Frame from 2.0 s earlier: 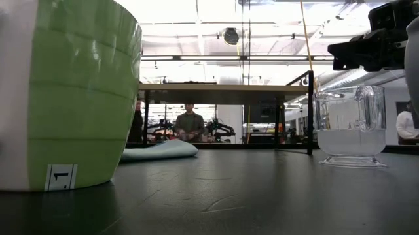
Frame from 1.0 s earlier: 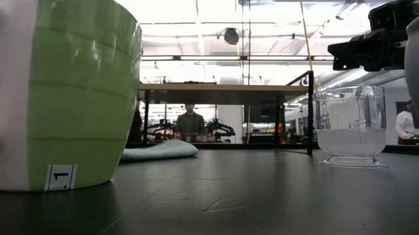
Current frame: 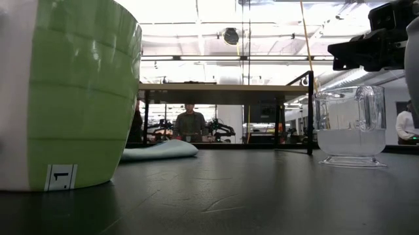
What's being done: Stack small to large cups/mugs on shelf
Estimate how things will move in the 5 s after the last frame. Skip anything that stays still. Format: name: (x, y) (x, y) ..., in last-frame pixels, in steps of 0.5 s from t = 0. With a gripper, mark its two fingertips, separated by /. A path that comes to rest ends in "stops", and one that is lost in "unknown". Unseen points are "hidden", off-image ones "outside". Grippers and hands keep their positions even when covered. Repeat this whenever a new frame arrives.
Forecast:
black robot gripper: (328, 50)/(329, 47) (328, 50)/(329, 47) (328, 50)/(329, 47) (328, 50)/(329, 47) (328, 50)/(329, 47) (328, 50)/(329, 47) (328, 50)/(329, 47) (328, 50)/(329, 47) (328, 39)/(329, 36) (331, 22)/(332, 18) (342, 10)/(344, 6)

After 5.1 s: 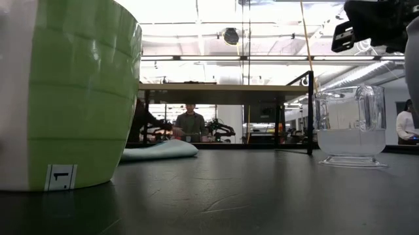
black robot gripper: (344, 7)/(346, 3) (347, 1)/(350, 0) (325, 16)/(328, 14) (339, 39)/(342, 39) (365, 41)/(368, 41) (343, 48)/(346, 48) (327, 55)/(331, 55) (333, 62)/(340, 60) (338, 70)/(350, 66) (328, 77)/(346, 70) (320, 83)/(338, 76)

